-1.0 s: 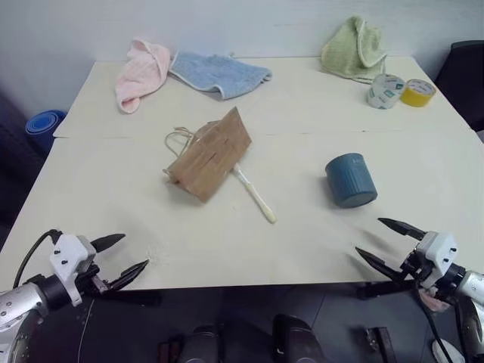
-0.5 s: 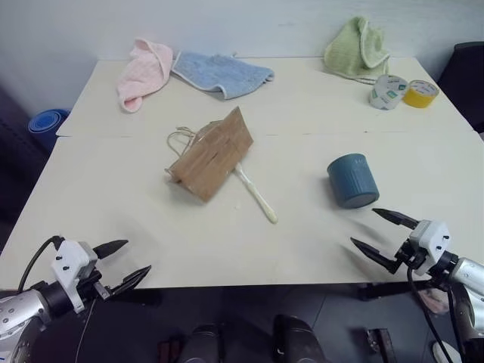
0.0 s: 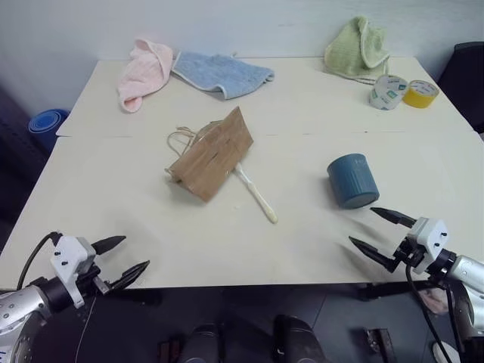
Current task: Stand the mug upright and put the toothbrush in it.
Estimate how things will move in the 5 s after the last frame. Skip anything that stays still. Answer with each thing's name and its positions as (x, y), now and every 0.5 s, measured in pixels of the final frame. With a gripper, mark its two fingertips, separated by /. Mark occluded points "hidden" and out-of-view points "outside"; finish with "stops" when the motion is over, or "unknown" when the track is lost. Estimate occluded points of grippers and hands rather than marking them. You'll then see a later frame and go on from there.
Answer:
brown paper bag: (212, 155) (219, 154) (217, 155) (189, 134) (84, 189) (85, 194) (73, 191) (73, 191) (73, 191) (72, 193) (76, 192)
blue mug: (353, 181) (358, 183) (357, 182) (351, 179) (358, 183) (351, 179) (347, 175) (336, 182) (342, 188) (296, 160) (288, 178)
left gripper: (126, 237)/(150, 261) (150, 151)/(175, 170) (203, 158)/(209, 163) (181, 141)/(184, 142) (80, 195)/(82, 198) (58, 137)/(82, 164) (194, 194)/(204, 235) (195, 198)/(209, 236) (194, 201)/(208, 238) (184, 194)/(202, 227) (194, 189)/(211, 215)
right gripper: (370, 208)/(349, 236) (371, 189)/(343, 221) (364, 176)/(334, 209) (355, 169)/(324, 204) (340, 172)/(315, 203) (423, 175)/(398, 194) (371, 175)/(366, 180) (355, 180)/(352, 187) (352, 176)/(354, 181) (314, 140)/(313, 145) (317, 158)/(311, 168)

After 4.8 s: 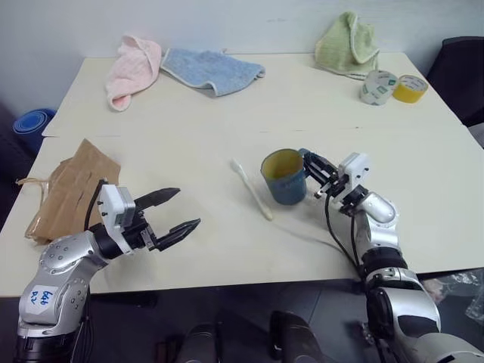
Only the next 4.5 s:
brown paper bag: (73, 193) (81, 191) (88, 190) (96, 188) (100, 188) (98, 187) (97, 186) (97, 186) (92, 188) (88, 189)
blue mug: (285, 176) (293, 180) (301, 183) (308, 187) (309, 188) (310, 188) (312, 187) (311, 187) (306, 186) (302, 185)
white toothbrush: (252, 190) (256, 190) (260, 190) (265, 191) (263, 193) (248, 170) (277, 119) (341, 118) (329, 154) (320, 183)
left gripper: (181, 189)/(200, 219) (213, 188)/(227, 209) (246, 186)/(253, 198) (273, 184)/(277, 189) (273, 180)/(278, 185) (254, 159)/(255, 163) (282, 110)/(282, 114) (333, 110)/(337, 118) (256, 147)/(266, 170) (195, 177)/(209, 211)
right gripper: (306, 154)/(303, 159) (334, 165)/(324, 181) (361, 177)/(344, 204) (383, 186)/(359, 221) (377, 183)/(353, 216) (375, 183)/(352, 215) (386, 188)/(360, 219) (401, 194)/(371, 226) (388, 194)/(365, 231) (377, 194)/(360, 235)

